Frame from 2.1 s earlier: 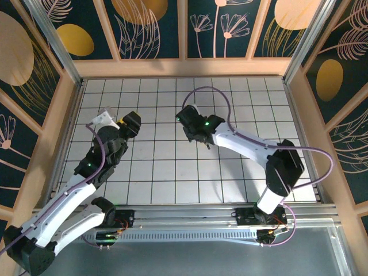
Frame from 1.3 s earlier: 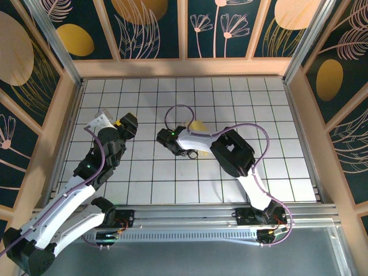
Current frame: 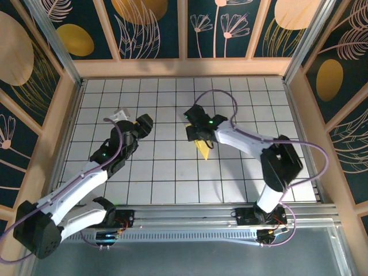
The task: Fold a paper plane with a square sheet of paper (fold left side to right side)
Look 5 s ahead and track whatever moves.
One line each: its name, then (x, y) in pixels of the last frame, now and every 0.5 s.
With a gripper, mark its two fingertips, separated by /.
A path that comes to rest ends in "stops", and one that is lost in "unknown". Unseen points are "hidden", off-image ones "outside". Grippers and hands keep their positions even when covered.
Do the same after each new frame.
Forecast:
yellow folded paper: (200, 136) (200, 136) (200, 136) (200, 137) (197, 137) (196, 140) (196, 143) (196, 145) (195, 148) (197, 149) (198, 149)
robot's left gripper: (137, 123)/(147, 116) (167, 129)/(175, 124) (185, 136)/(192, 132) (191, 136)/(194, 134) (192, 134)/(192, 134) (189, 137)/(189, 137) (189, 138)/(189, 138) (189, 140)/(189, 140) (187, 143)/(189, 143) (179, 136)/(186, 138) (196, 156)/(204, 162)
robot's right gripper: (192, 134)/(206, 131) (209, 125)/(225, 130) (221, 125)/(231, 135) (224, 123)/(233, 132) (221, 130)/(230, 137) (207, 139)/(214, 142) (199, 143)/(204, 144) (201, 136)/(205, 136) (203, 136)/(204, 136) (206, 138)/(206, 138) (207, 139)/(207, 139)

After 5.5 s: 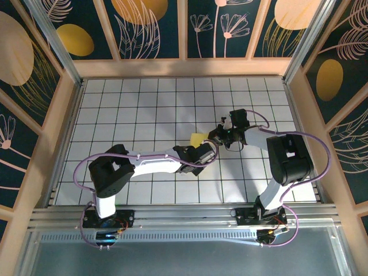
yellow folded paper: (200, 150) (200, 150) (201, 150) (202, 150) (204, 147) (208, 143) stops
robot's left gripper: (193, 157)/(200, 164) (193, 157)/(196, 160) (195, 159)/(196, 159) (198, 160)/(198, 160) (201, 151)/(201, 151) (204, 149)/(204, 149) stops
robot's right gripper: (207, 139)/(207, 139) (207, 140)/(207, 140) (210, 138)/(214, 141) (230, 129)/(235, 135) (226, 138)/(232, 144) (215, 139)/(221, 145) (214, 140)/(220, 145) (213, 141)/(218, 145) (211, 141)/(216, 146) (209, 141)/(214, 145) (208, 139)/(213, 144)

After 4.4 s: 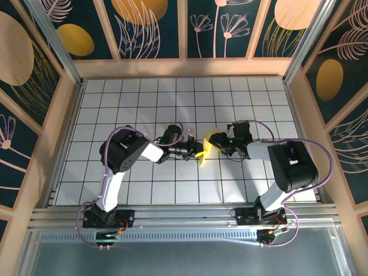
robot's right gripper: (209, 141)/(214, 146) (208, 139)/(213, 144) (207, 139)/(212, 143) (207, 140)/(212, 144) (207, 140)/(212, 144) (207, 140)/(212, 144) (207, 140)/(212, 144) (207, 140)/(212, 144) (208, 139)/(213, 143) (213, 138)/(215, 140) (208, 139)/(210, 140)

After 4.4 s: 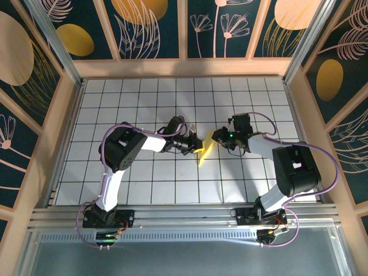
robot's left gripper: (203, 148)/(203, 148) (203, 148)/(203, 148) (203, 148)/(203, 148) (203, 148)/(203, 148) (197, 141)/(199, 140) (204, 148)/(205, 148) (206, 153)/(206, 153) (203, 156)/(204, 156) stops
robot's right gripper: (213, 138)/(216, 140) (208, 138)/(209, 138) (210, 142)/(211, 143) (211, 144)/(211, 144) (211, 144)/(211, 144) (211, 144)/(211, 144) (211, 144)/(211, 144) (211, 144)/(211, 144) (211, 144)/(211, 144) (213, 143)/(213, 143) (208, 149)/(208, 149)

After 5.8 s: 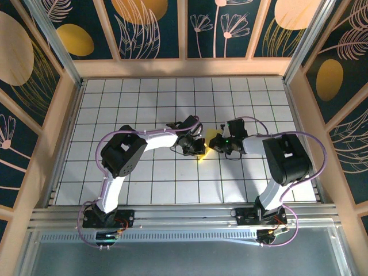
robot's right gripper: (209, 146)/(210, 146) (211, 143)/(212, 143) (215, 138)/(215, 138) (217, 132)/(218, 133) (223, 125)/(223, 125) (216, 134)/(216, 134) (208, 145)/(208, 146) stops

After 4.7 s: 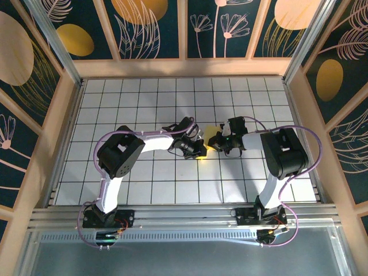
robot's left gripper: (206, 156)/(206, 156) (205, 158)/(205, 158) (205, 158)/(205, 158) (204, 158)/(204, 158) (202, 160)/(202, 160) (198, 163)/(198, 163) (204, 152)/(204, 152) (202, 155)/(202, 155) stops

